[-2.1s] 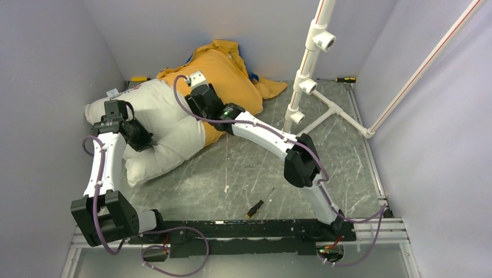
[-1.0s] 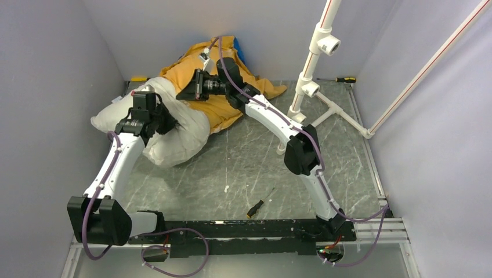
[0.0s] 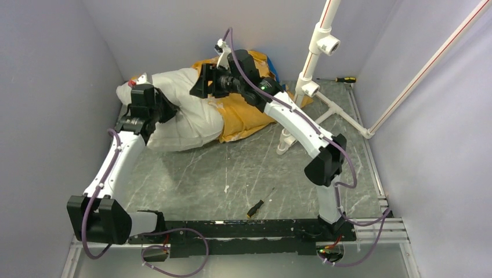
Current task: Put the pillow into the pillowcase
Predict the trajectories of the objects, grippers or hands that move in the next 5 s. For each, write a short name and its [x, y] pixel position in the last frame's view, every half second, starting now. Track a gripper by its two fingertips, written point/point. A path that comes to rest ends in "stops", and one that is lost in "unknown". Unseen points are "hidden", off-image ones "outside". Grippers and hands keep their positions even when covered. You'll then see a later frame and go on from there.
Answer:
white pillow: [194, 103] [200, 100] [203, 99] [208, 99] [212, 101] [217, 104] [223, 105] [223, 107] [223, 106] [224, 103] [225, 100]
blue and orange Mickey pillowcase: [244, 97] [244, 93] [246, 92] [251, 92] [255, 96] [260, 100] [252, 106] [250, 108] [249, 107] [252, 105] [256, 103]
robot's left gripper: [179, 108]/[179, 108] [179, 104]/[179, 104] [179, 105]/[179, 105] [179, 99]/[179, 99] [176, 100]/[176, 100] [177, 101]/[177, 101] [182, 96]/[182, 96] [163, 108]/[171, 106] [162, 135]/[180, 120] [184, 120]/[185, 118] [210, 106]/[210, 106]
robot's right gripper: [191, 93]/[205, 92] [220, 128]/[233, 126] [219, 128]/[220, 128] [219, 125]/[219, 124] [214, 115]/[224, 112] [222, 115]/[222, 115] [190, 110]/[190, 110] [191, 113]/[191, 113] [194, 103]/[194, 103] [193, 103]/[193, 103] [197, 84]/[197, 84]

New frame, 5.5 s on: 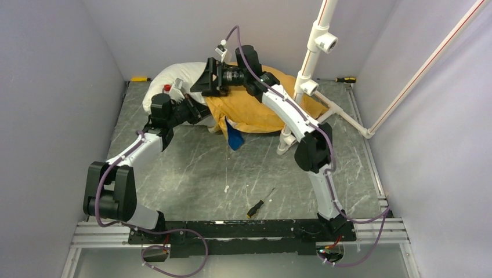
white pillow: [226, 97] [226, 95] [226, 94] [226, 93] [224, 91] [219, 97] [219, 92] [219, 90] [218, 81] stops
blue and orange Mickey pillowcase: [259, 101] [260, 98] [264, 98] [264, 97] [262, 94] [254, 92] [254, 87] [252, 85] [249, 72] stops
robot's left gripper: [216, 111]/[216, 111] [216, 109]/[216, 109] [214, 107]/[214, 107] [213, 109]/[213, 109] [212, 97]/[212, 97] [187, 91]/[204, 86] [175, 103]/[196, 101] [196, 103]/[196, 103] [179, 55]/[179, 55] [178, 53]/[178, 53] [171, 52]/[171, 52]
robot's right gripper: [192, 89]/[202, 93] [218, 82]/[237, 74] [216, 144]/[230, 138] [220, 129]/[225, 128] [201, 107]/[202, 107] [196, 97]/[196, 97] [196, 79]/[196, 79] [197, 71]/[200, 74] [206, 77]/[215, 77] [195, 104]/[207, 99] [213, 107]/[225, 103]

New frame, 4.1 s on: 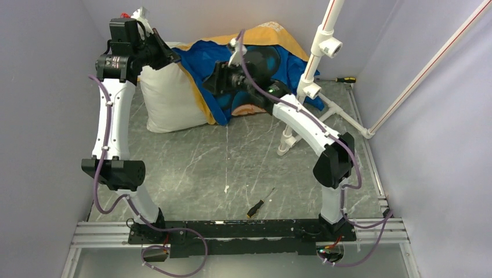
white pillow: [218, 81] [218, 81] [218, 81] [218, 81] [216, 83] [218, 89] [230, 91] [242, 93] [246, 94] stops
blue and orange Mickey pillowcase: [249, 71] [247, 71] [247, 71] [245, 71] [247, 78] [248, 85] [254, 87] [260, 90] [265, 92] [269, 93] [269, 92]
robot's left gripper: [179, 57]/[179, 57] [177, 52]/[177, 52] [170, 51]/[170, 51] [172, 49]/[172, 49] [128, 98]/[146, 83] [142, 114]/[153, 100] [172, 101]/[172, 101] [204, 90]/[204, 90] [218, 94]/[218, 94] [210, 93]/[210, 93] [210, 94]/[210, 94]
robot's right gripper: [202, 86]/[213, 83] [202, 105]/[215, 101] [214, 107]/[225, 103] [204, 107]/[204, 107] [207, 94]/[207, 94] [207, 80]/[207, 80] [198, 78]/[198, 78] [188, 76]/[188, 76] [188, 79]/[188, 80] [203, 79]/[216, 82] [228, 126]/[244, 123]

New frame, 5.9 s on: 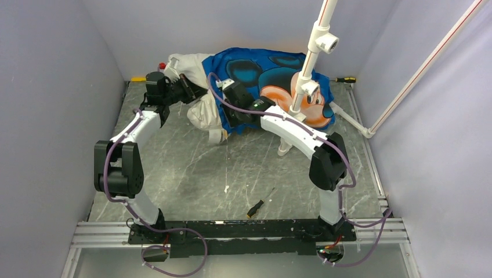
white pillow: [249, 92] [251, 90] [254, 92] [259, 104] [265, 114] [265, 116] [261, 116] [254, 117] [248, 117] [250, 114] [252, 114]
blue and orange Mickey pillowcase: [269, 91] [265, 93] [264, 97] [269, 107] [274, 115] [275, 115] [272, 115] [268, 114] [263, 114] stops
robot's left gripper: [209, 91]/[209, 91] [207, 73]/[207, 73] [220, 63]/[220, 63] [221, 104]/[221, 104] [219, 120]/[219, 120] [217, 126]/[217, 126] [217, 125]/[217, 125] [161, 135]/[182, 124] [165, 132]/[175, 116] [203, 105]/[203, 105] [217, 102]/[217, 102]
robot's right gripper: [230, 121]/[231, 121] [205, 92]/[205, 92] [193, 86]/[193, 86] [200, 85]/[206, 87] [212, 77]/[225, 78] [215, 94]/[215, 94] [185, 85]/[185, 85] [190, 103]/[190, 103] [191, 107]/[192, 107] [184, 86]/[184, 86] [183, 91]/[183, 91]

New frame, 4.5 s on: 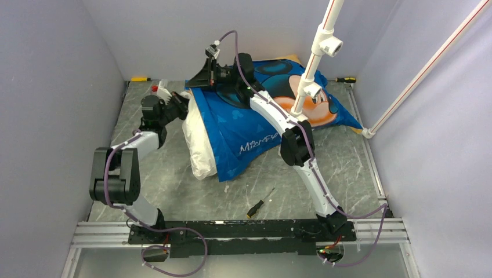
white pillow: [251, 114] [252, 114] [255, 118] [255, 119] [254, 119] [247, 115] [234, 102] [242, 106] [249, 111] stops
blue and orange Mickey pillowcase: [263, 111] [263, 111] [267, 113] [268, 114] [268, 114] [261, 110] [249, 97] [254, 99] [259, 101] stops
robot's left gripper: [205, 104]/[205, 104] [217, 101]/[217, 101] [217, 102]/[217, 102] [215, 108]/[215, 108] [213, 112]/[213, 112] [210, 102]/[210, 102] [207, 79]/[207, 79] [221, 82]/[221, 82] [228, 95]/[228, 95] [218, 105]/[218, 105] [214, 107]/[214, 107]
robot's right gripper: [184, 86]/[184, 86] [183, 91]/[183, 91] [180, 85]/[185, 87] [210, 78]/[225, 81] [218, 94]/[218, 94] [199, 76]/[199, 76] [191, 62]/[191, 62] [190, 63]/[190, 64] [192, 69]/[195, 76] [211, 69]/[229, 67] [231, 94]/[251, 89]

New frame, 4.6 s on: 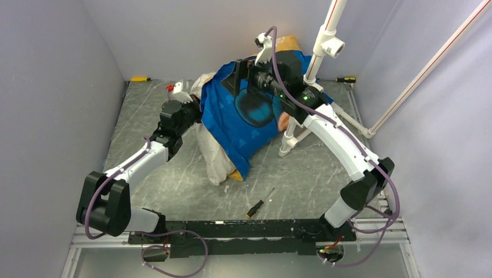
white pillow: [249, 112] [249, 112] [249, 112] [246, 111] [240, 110] [236, 112] [236, 111] [241, 100] [244, 92] [246, 88] [249, 90]
blue and orange Mickey pillowcase: [258, 102] [257, 102] [257, 102] [254, 104] [249, 107] [248, 110] [253, 109] [257, 99] [258, 91] stops
robot's left gripper: [217, 105]/[217, 105] [213, 107]/[213, 107] [212, 108]/[212, 108] [206, 108]/[206, 108] [203, 98]/[203, 98] [152, 111]/[176, 105] [180, 139]/[192, 129] [218, 99]/[218, 99] [220, 79]/[220, 79] [228, 72]/[228, 72] [226, 86]/[226, 86]
robot's right gripper: [222, 82]/[243, 76] [231, 107]/[250, 100] [222, 161]/[238, 150] [225, 144]/[225, 144] [184, 121]/[184, 121] [194, 107]/[195, 107] [197, 100]/[197, 100] [178, 85]/[178, 85] [182, 78]/[183, 78] [181, 77]/[181, 80] [194, 79]/[203, 82]

